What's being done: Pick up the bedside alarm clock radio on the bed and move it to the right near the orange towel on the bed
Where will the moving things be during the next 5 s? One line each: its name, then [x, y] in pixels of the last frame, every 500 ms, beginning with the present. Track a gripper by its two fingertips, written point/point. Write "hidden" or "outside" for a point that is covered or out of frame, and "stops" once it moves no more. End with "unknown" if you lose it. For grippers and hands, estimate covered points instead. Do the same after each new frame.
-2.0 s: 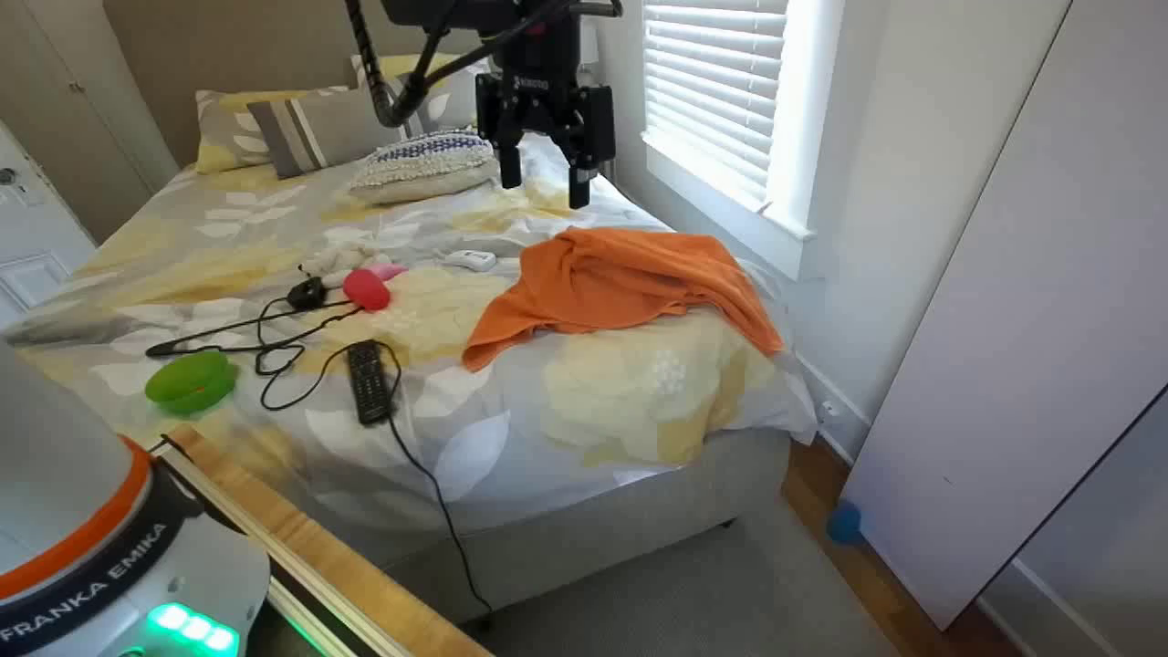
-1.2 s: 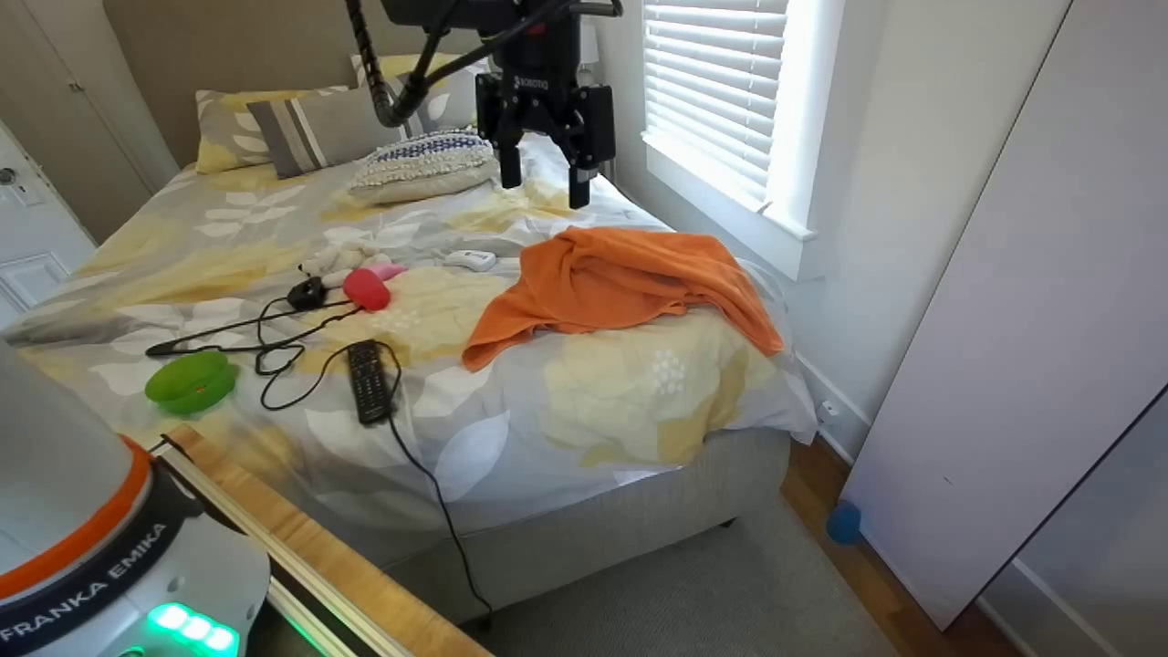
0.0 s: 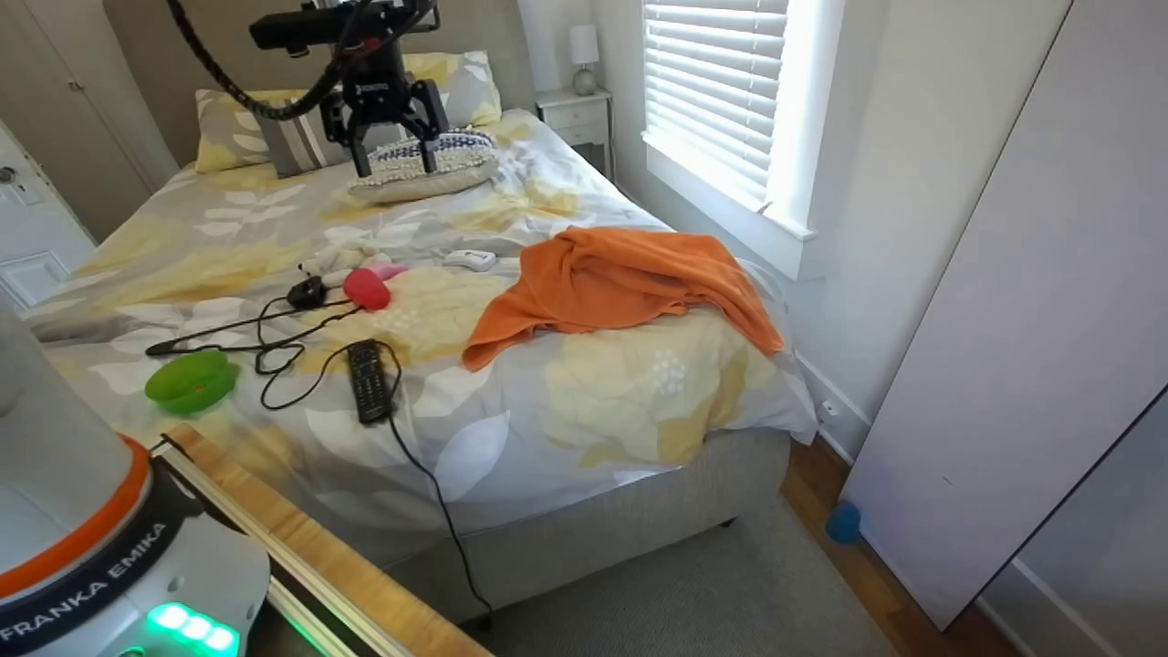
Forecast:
gripper: [432, 172]/[371, 178] [378, 193]/[319, 200] [376, 196]/[317, 203] [368, 191]/[309, 198] [327, 196]/[268, 203] [282, 223]/[225, 230] [281, 225]/[225, 232] [282, 230]/[228, 237] [280, 239]/[232, 248] [279, 256]/[233, 265] [285, 273]/[240, 283]

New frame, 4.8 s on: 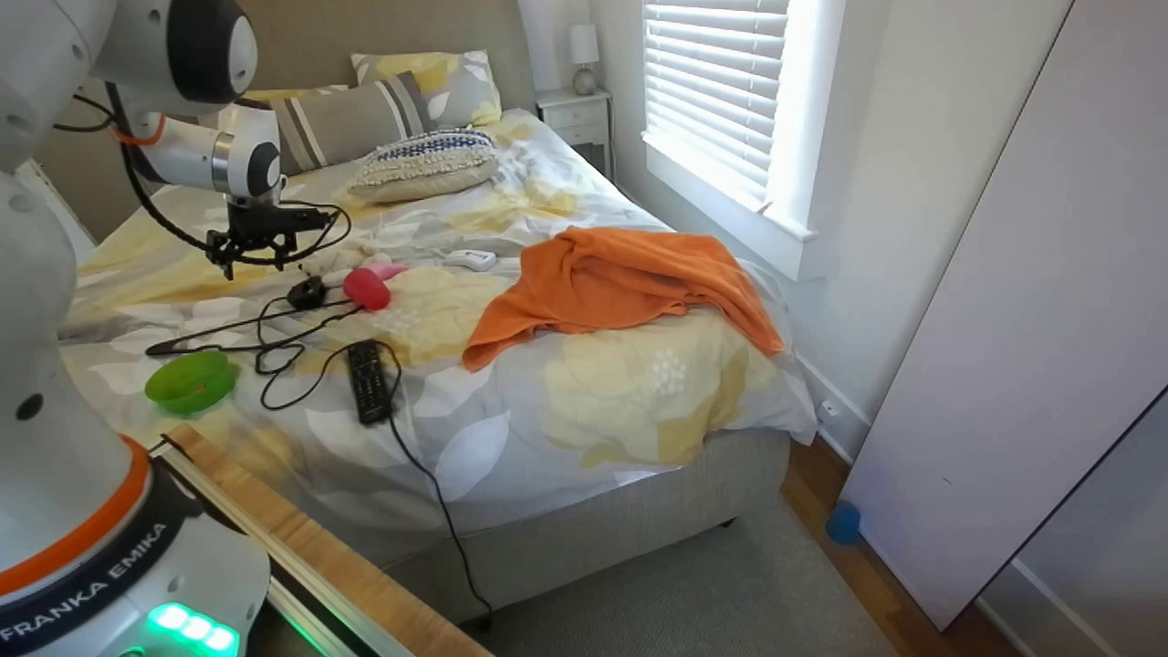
black alarm clock radio: [307, 294] [307, 294] [307, 294] [307, 294] [308, 293] [306, 286] [307, 269] [310, 247] [320, 242] [340, 263] [355, 269]
gripper: [279, 269]/[234, 278] [303, 277]/[261, 291] [323, 283]/[285, 300] [327, 291]/[289, 308] [326, 299]/[300, 311] [324, 289]/[297, 301] [329, 274]/[300, 285] [335, 249]/[304, 258] [333, 243]/[300, 251] [351, 271]/[316, 276] [361, 287]/[325, 290]

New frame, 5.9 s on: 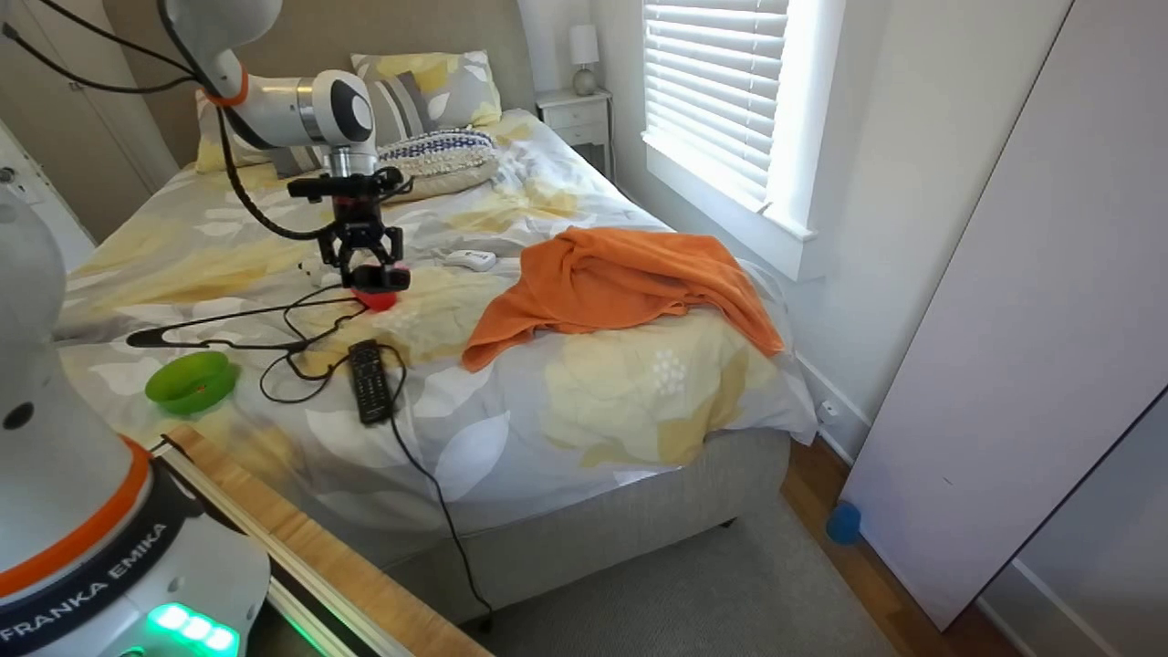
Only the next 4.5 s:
black alarm clock radio: [380, 279] [398, 292] [413, 301] [424, 306] [436, 311] stops
black clothes hanger: [261, 330] [269, 316] [279, 303] [293, 295] [307, 287] stops
gripper: [387, 286]/[353, 288] [409, 299]/[376, 300] [420, 307]/[388, 308] [434, 313]/[403, 313] [451, 319]/[418, 319] [458, 297]/[416, 299] [435, 265]/[392, 265] [409, 244]/[365, 246] [391, 213]/[347, 216] [345, 177]/[298, 180]

